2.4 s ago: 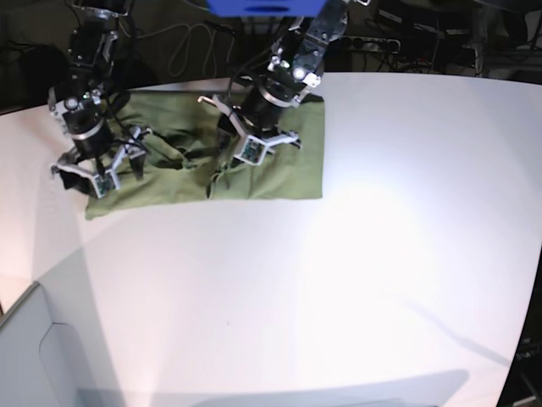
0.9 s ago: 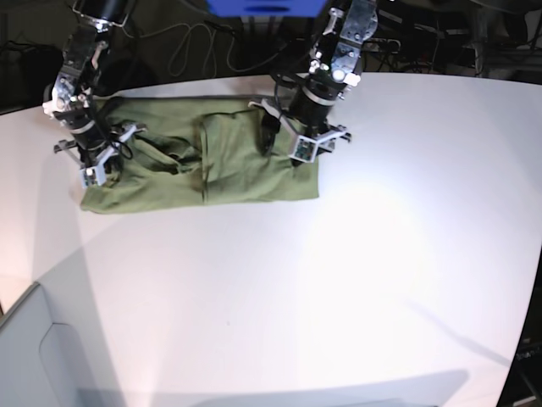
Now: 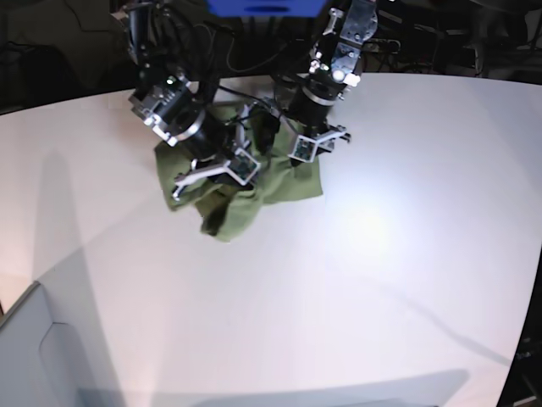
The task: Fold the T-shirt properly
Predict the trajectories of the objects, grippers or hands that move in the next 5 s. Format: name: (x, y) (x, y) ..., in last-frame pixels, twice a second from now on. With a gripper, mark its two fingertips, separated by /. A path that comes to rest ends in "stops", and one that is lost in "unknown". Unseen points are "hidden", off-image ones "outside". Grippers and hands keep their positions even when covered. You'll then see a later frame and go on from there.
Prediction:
green T-shirt: (240, 166) (258, 165) (274, 162) (278, 158) (274, 157) (276, 155) (280, 153) (282, 153) stops
robot's left gripper: (308, 165)/(281, 156) (310, 167)/(283, 158) (342, 160)/(313, 154) (348, 151)/(330, 148) (369, 144)/(369, 144) (361, 150)/(361, 150) (362, 152)/(362, 152) (362, 152)/(362, 152) (370, 147)/(370, 147) (415, 156)/(415, 156) (419, 155)/(419, 155)
robot's right gripper: (247, 189)/(244, 191) (282, 176)/(280, 179) (299, 180)/(297, 183) (303, 178)/(301, 181) (282, 179)/(280, 182) (300, 171)/(298, 174) (306, 172)/(304, 175) (316, 162)/(301, 186) (235, 190)/(206, 213) (246, 168)/(214, 193) (247, 153)/(246, 154)

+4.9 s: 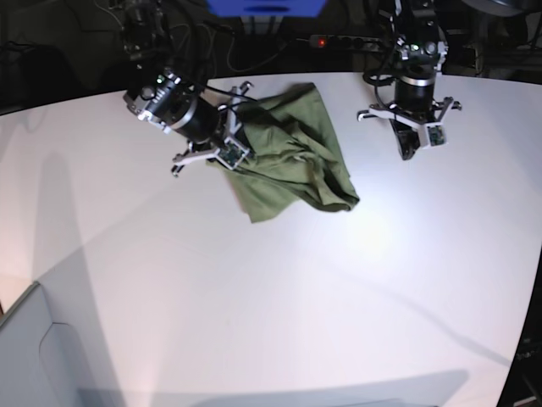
green T-shirt: (286, 153) (284, 153) (286, 151) (287, 149) (286, 146) (282, 148) (277, 150) (259, 155) (232, 162) (229, 164) (226, 167)
robot's left gripper: (419, 155)/(419, 155) (420, 155)/(420, 155) (433, 161)/(418, 163) (437, 154)/(412, 160) (361, 127)/(339, 132) (386, 136)/(365, 141) (358, 158)/(358, 158) (310, 191)/(310, 191) (260, 238)/(260, 238) (346, 210)/(346, 210) (306, 163)/(306, 163)
robot's right gripper: (245, 163)/(244, 163) (287, 114)/(286, 115) (299, 78)/(286, 114) (270, 136)/(246, 172) (249, 166)/(222, 197) (248, 163)/(222, 194) (230, 186)/(230, 187) (192, 194)/(191, 194) (155, 182)/(154, 183) (152, 199)/(152, 200) (156, 196)/(155, 197)

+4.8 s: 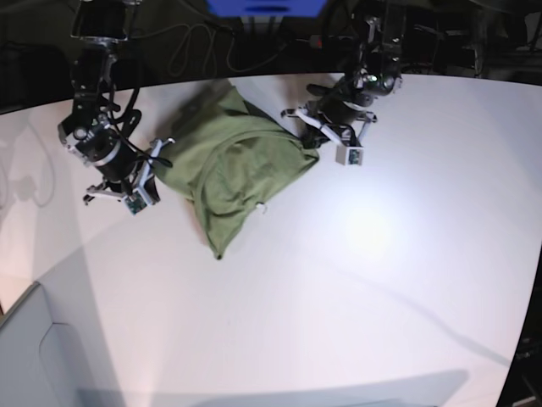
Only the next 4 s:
robot's left gripper: (323, 153)/(323, 153) (298, 191)/(298, 191) (367, 216)/(367, 216) (457, 169)/(457, 169) (466, 150)/(466, 150) (447, 43)/(447, 43) (386, 13)/(386, 13) (359, 16)/(359, 16) (351, 19)/(351, 19)
robot's right gripper: (151, 206)/(151, 206) (157, 169)/(156, 170) (143, 178)/(143, 178) (222, 144)/(222, 144) (195, 163)/(194, 163) (119, 69)/(118, 69) (197, 26)/(197, 26) (172, 36)/(172, 36) (170, 39)/(170, 39)

